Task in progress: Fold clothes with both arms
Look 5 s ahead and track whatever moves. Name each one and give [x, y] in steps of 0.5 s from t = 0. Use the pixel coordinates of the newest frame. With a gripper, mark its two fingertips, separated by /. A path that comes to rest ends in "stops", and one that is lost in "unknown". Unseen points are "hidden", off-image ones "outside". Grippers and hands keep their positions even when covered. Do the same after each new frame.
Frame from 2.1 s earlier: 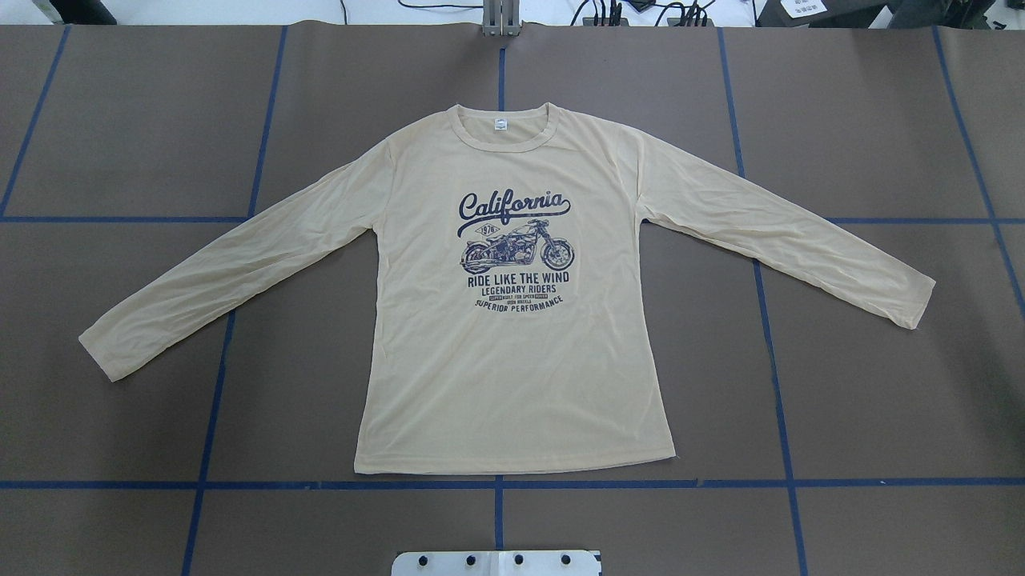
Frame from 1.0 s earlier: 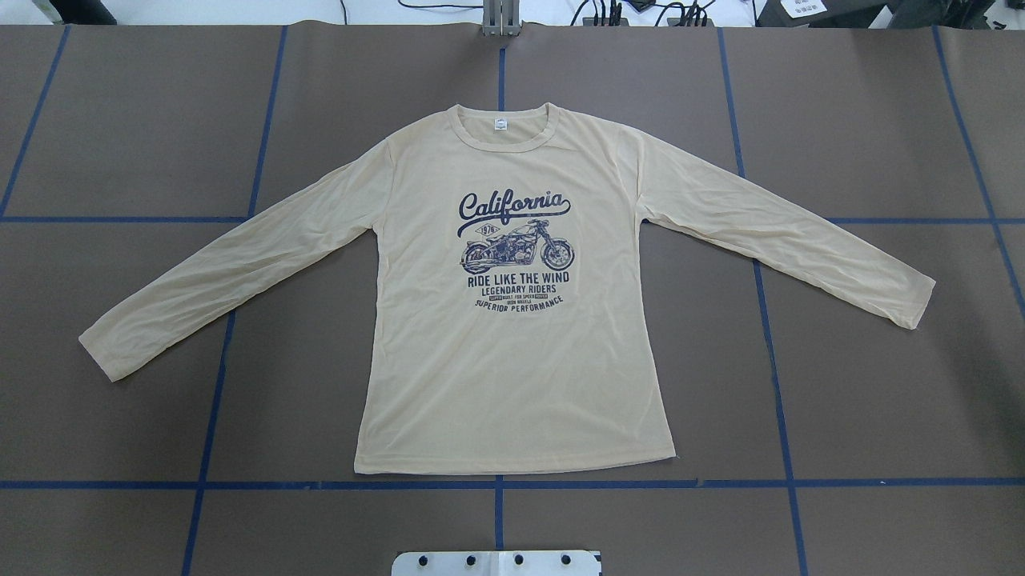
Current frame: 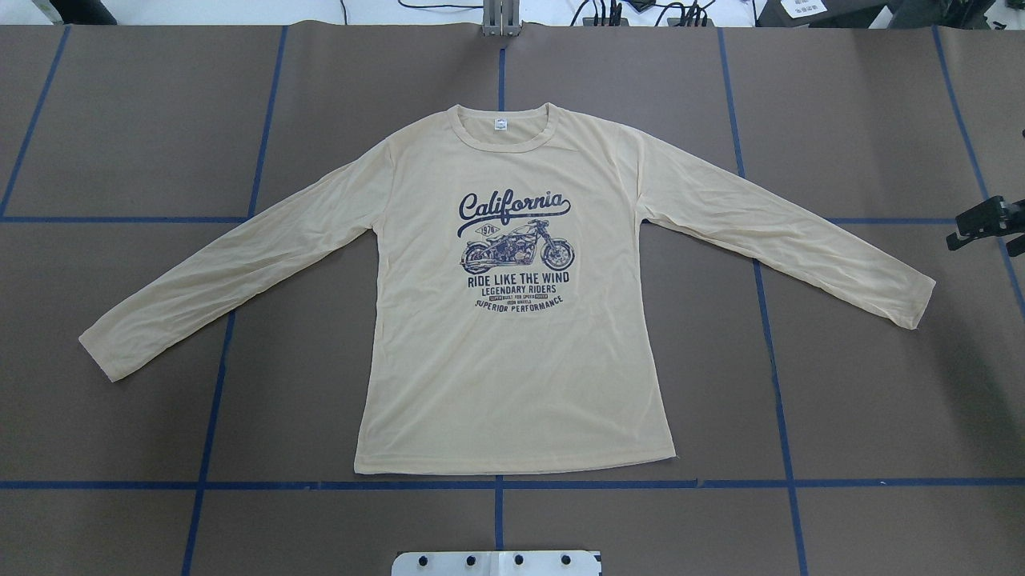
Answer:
robot's right gripper: [957, 245]/[1012, 249] [925, 260]/[976, 267] [914, 266]/[964, 275] [911, 272]/[959, 280] [914, 276]/[956, 283] [919, 279]/[945, 284] [918, 279]/[946, 284] [927, 281]/[932, 282] [918, 271]/[918, 271] [882, 233]/[882, 233] [813, 166]/[813, 166]

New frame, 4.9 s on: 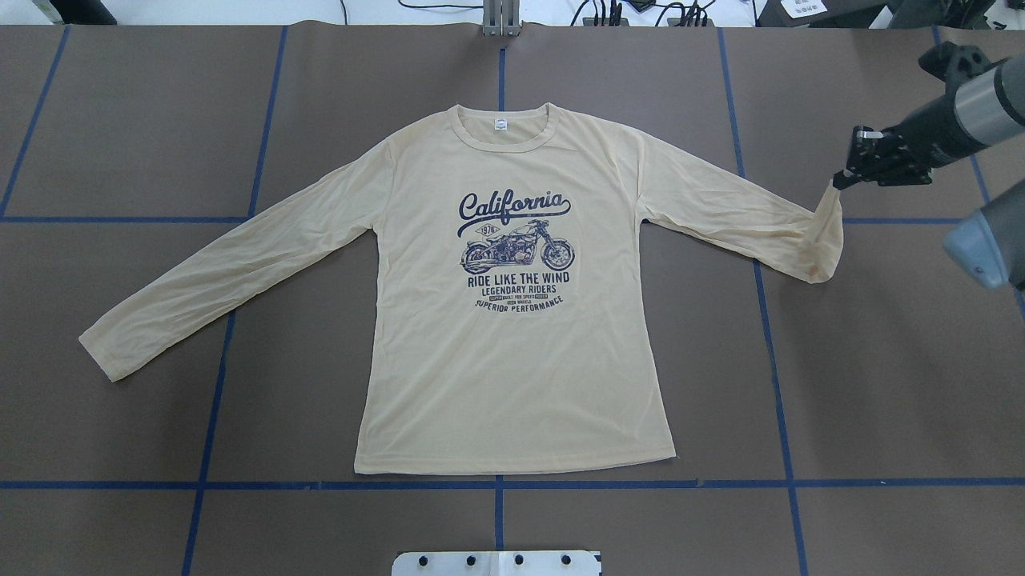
cream long-sleeve shirt: [503, 283] [499, 280] [491, 279] [480, 284] [472, 290] stops
robot's left gripper: outside outside outside outside outside outside outside outside outside [15, 249]/[69, 253] [46, 300]/[93, 305]
robot's right gripper: [837, 186]/[837, 186] [740, 123]/[740, 123] [663, 73]/[663, 73] [545, 75]/[545, 75] [433, 112]/[433, 112] [392, 161]/[392, 161] [375, 167]/[375, 167] [360, 164]/[371, 165] [334, 141]/[395, 155] [511, 152]/[570, 172] [638, 171]/[693, 190]

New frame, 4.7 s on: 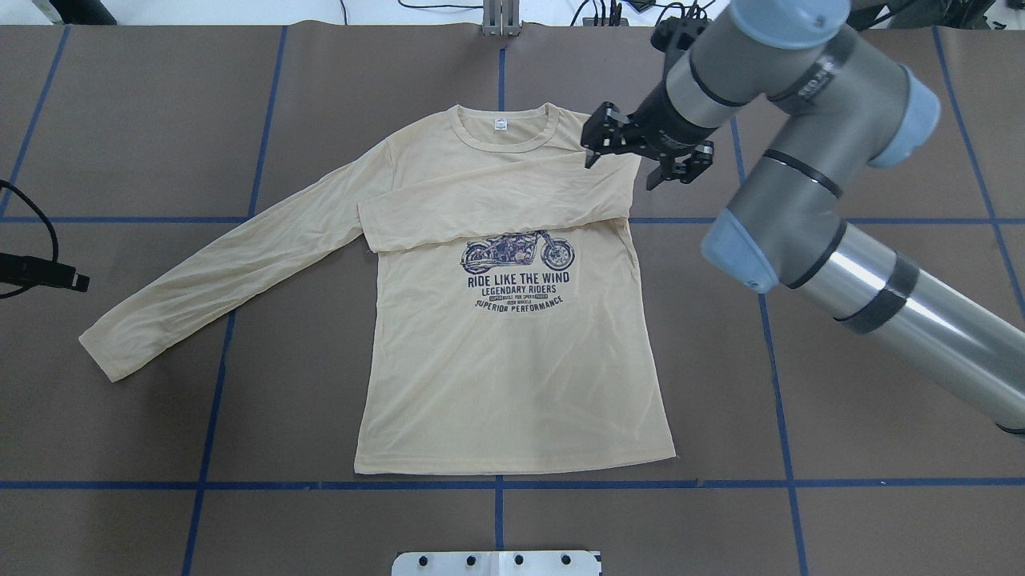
cream long-sleeve shirt: [469, 293] [469, 293] [469, 293] [469, 293] [469, 293] [469, 293] [470, 293] [476, 292] [486, 292] [496, 294] [508, 296]
robot's left gripper: [34, 280]/[86, 285] [57, 309]/[94, 313] [71, 321]/[94, 324] [77, 328]/[99, 331] [78, 333]/[99, 336] [77, 338]/[94, 340] [92, 339]/[92, 339] [138, 317]/[138, 317] [280, 227]/[280, 227] [410, 200]/[410, 200] [532, 196]/[532, 196]
robot's right gripper: [589, 164]/[645, 184] [647, 172]/[702, 191] [647, 173]/[702, 192] [647, 175]/[702, 193] [644, 176]/[699, 195] [642, 175]/[697, 194] [643, 174]/[699, 193] [673, 163]/[729, 183] [742, 158]/[796, 179] [780, 158]/[835, 177] [782, 158]/[837, 176]

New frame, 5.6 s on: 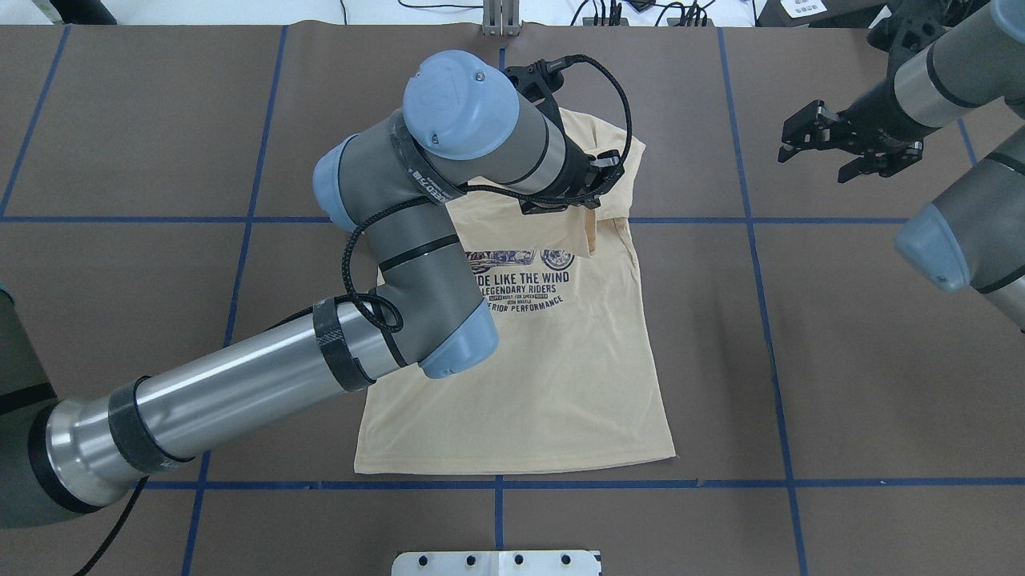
robot's left gripper: [594, 202]/[594, 202] [612, 220]/[612, 220] [629, 226]/[631, 225] [641, 238]/[648, 236] [617, 237]/[660, 222] [496, 226]/[540, 219] [337, 203]/[377, 207] [277, 206]/[317, 212] [267, 211]/[308, 217] stops
robot's right gripper: [781, 158]/[836, 176] [780, 158]/[835, 176] [779, 157]/[834, 175] [779, 158]/[834, 176] [770, 161]/[827, 180] [715, 198]/[772, 223] [667, 298]/[722, 327] [647, 397]/[698, 426] [645, 428]/[693, 456] [645, 439]/[689, 465] [653, 445]/[676, 459]

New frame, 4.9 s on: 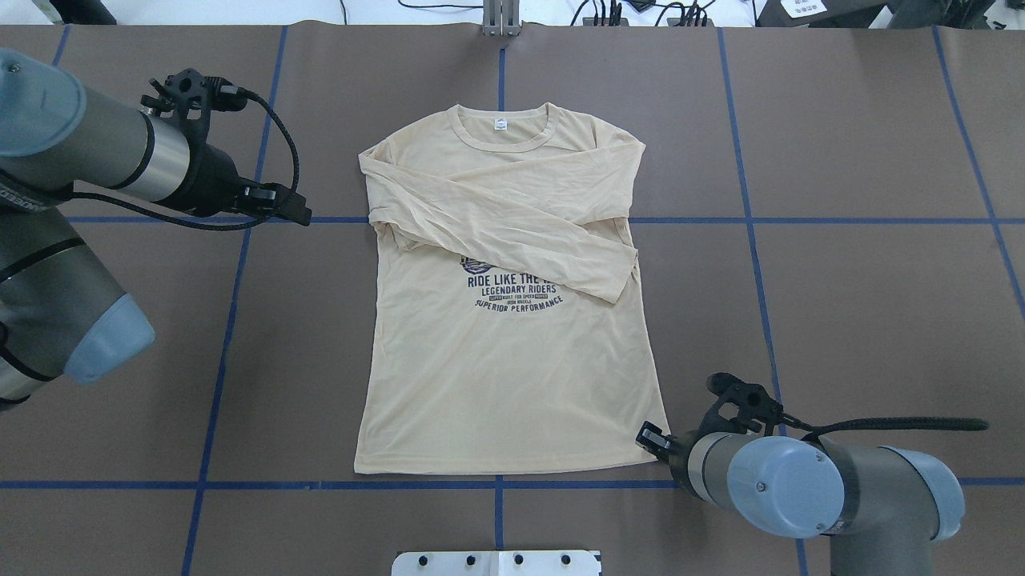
robot's left gripper: [268, 212]/[309, 218] [267, 214]/[311, 219] [299, 265]/[347, 250] [321, 413]/[364, 392] [344, 487]/[374, 472] [346, 477]/[372, 464] [345, 464]/[370, 451] [346, 466]/[371, 454] stops
robot's right gripper: [649, 443]/[682, 463] [663, 450]/[664, 451] [661, 449]/[662, 450] stops

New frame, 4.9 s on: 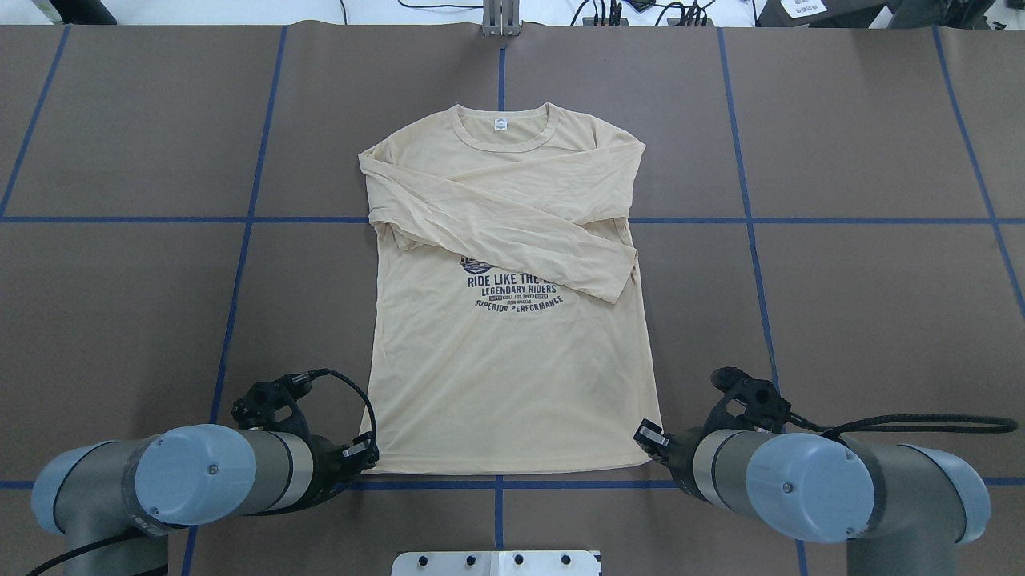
cream long-sleeve shirt: [509, 296] [509, 296] [509, 297] [502, 314] [503, 344] [504, 339] [505, 286] [505, 263] [504, 251] [503, 243] [501, 238]
robot's left gripper: [348, 471]/[371, 459] [351, 471]/[369, 462] [361, 466]/[362, 466] [346, 477]/[346, 477] [329, 495]/[330, 495] [325, 462]/[326, 462] [334, 356]/[334, 355] [334, 269]/[334, 269] [336, 197]/[336, 197] [348, 167]/[348, 167] [352, 160]/[353, 160]
robot's right gripper: [655, 451]/[656, 452] [655, 451]/[656, 452] [654, 451]/[655, 452] [650, 463]/[652, 464] [672, 491]/[673, 492] [687, 446]/[688, 447] [659, 324]/[660, 325] [673, 231]/[674, 232] [659, 174]/[660, 175] [649, 156]/[650, 157] [641, 160]/[642, 161]

